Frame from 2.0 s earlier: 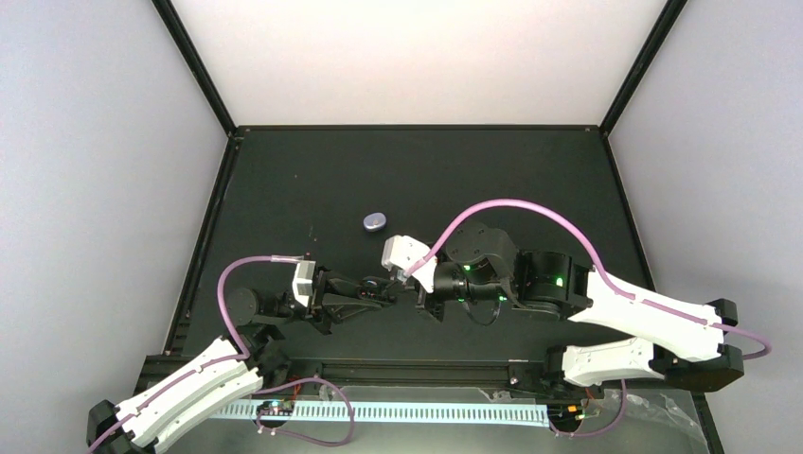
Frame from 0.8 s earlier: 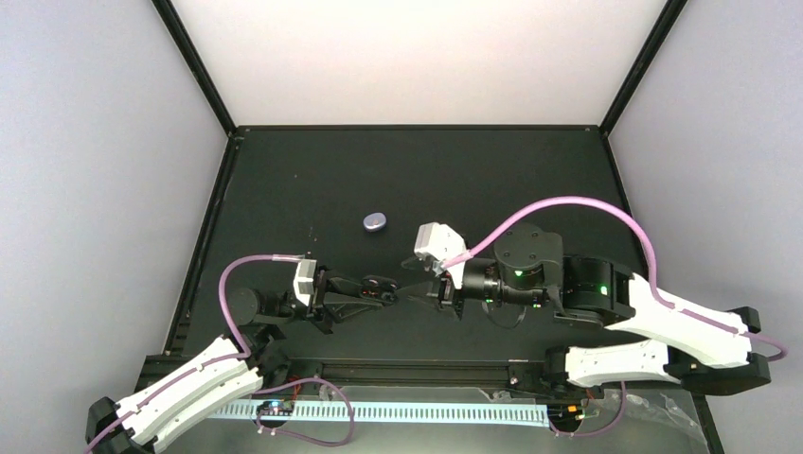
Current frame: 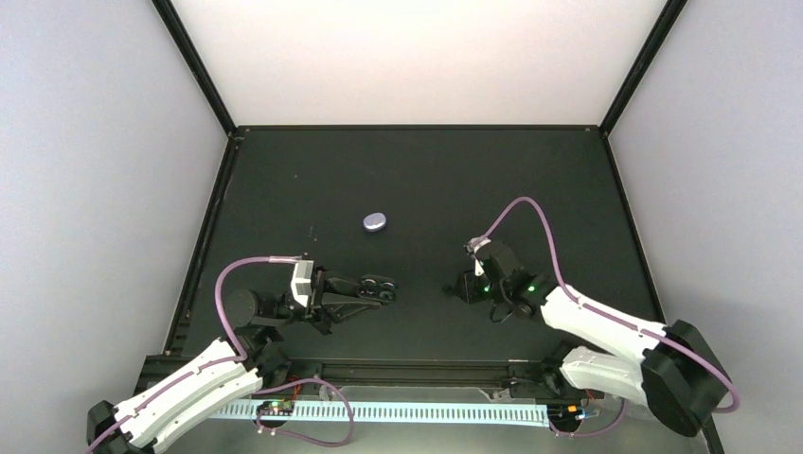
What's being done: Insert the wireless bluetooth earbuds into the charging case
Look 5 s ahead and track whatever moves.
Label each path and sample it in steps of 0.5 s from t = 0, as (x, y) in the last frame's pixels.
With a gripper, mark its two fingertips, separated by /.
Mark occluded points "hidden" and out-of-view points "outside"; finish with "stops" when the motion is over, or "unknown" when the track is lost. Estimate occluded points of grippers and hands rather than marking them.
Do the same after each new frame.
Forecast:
right gripper: (454, 287)/(462, 299) (444, 286)/(442, 295) (435, 286)/(432, 295) (424, 284)/(420, 293) (423, 268)/(420, 276) (425, 280)/(435, 290) (428, 287)/(436, 296) (426, 289)/(432, 298) (424, 290)/(428, 300) (422, 291)/(424, 301) (428, 288)/(433, 296)

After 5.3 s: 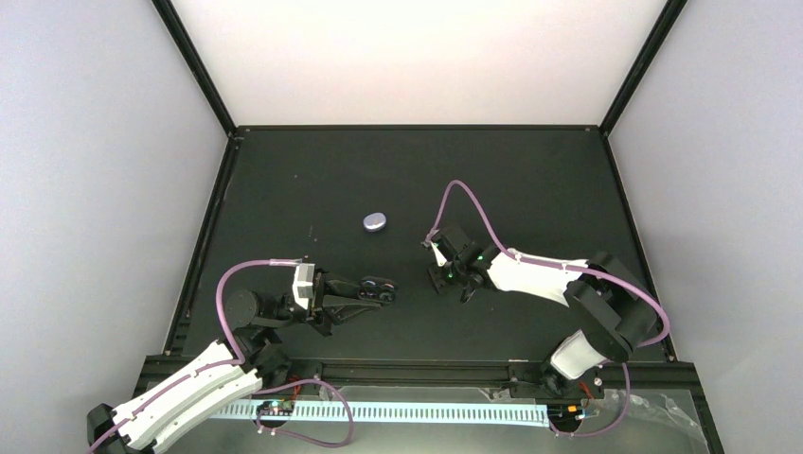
black charging case: (379, 290) (379, 290) (379, 290) (380, 292) (383, 297) stops
black earbud: (386, 296) (386, 296) (386, 296) (387, 298) (391, 304) stops
black earbud: (438, 288) (441, 290) (441, 273) (425, 263) (397, 291) (383, 297) (378, 303) stops
left gripper: (378, 288)/(381, 305) (378, 288)/(381, 305) (378, 288)/(381, 305) (379, 290)/(382, 307) (381, 295)/(384, 312) stops
right gripper: (434, 286)/(440, 292) (437, 288)/(444, 293) (437, 272)/(442, 276) (424, 260)/(426, 265) (397, 288)/(398, 293) (382, 293)/(384, 300) (376, 299)/(379, 305) stops

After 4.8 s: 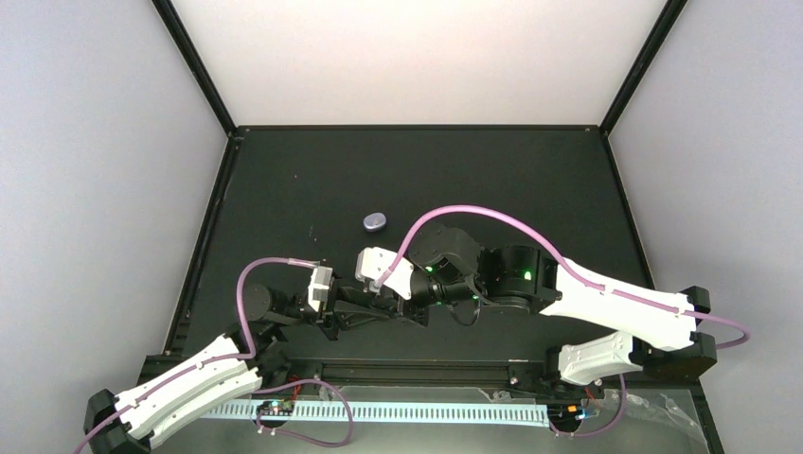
black charging case: (388, 302) (386, 299) (386, 299) (387, 300) (385, 299) (384, 299) (384, 297) (385, 291) (395, 253) (400, 261) (401, 261)
left gripper: (386, 300)/(389, 317) (385, 297)/(388, 315) (384, 296)/(388, 314) (385, 297)/(389, 314) (383, 297)/(387, 314) (383, 297)/(386, 314) (383, 295)/(385, 311) (385, 285)/(388, 300) (401, 246)/(400, 261) (401, 254)/(401, 269) (375, 245)/(378, 264)
right gripper: (373, 300)/(376, 306) (371, 297)/(375, 303) (375, 288)/(379, 295) (399, 264)/(404, 268) (400, 269)/(413, 274) (403, 261)/(400, 277) (401, 261)/(394, 280) (407, 263)/(403, 283) (452, 262)/(464, 281) (461, 261)/(476, 284) (467, 254)/(478, 278)

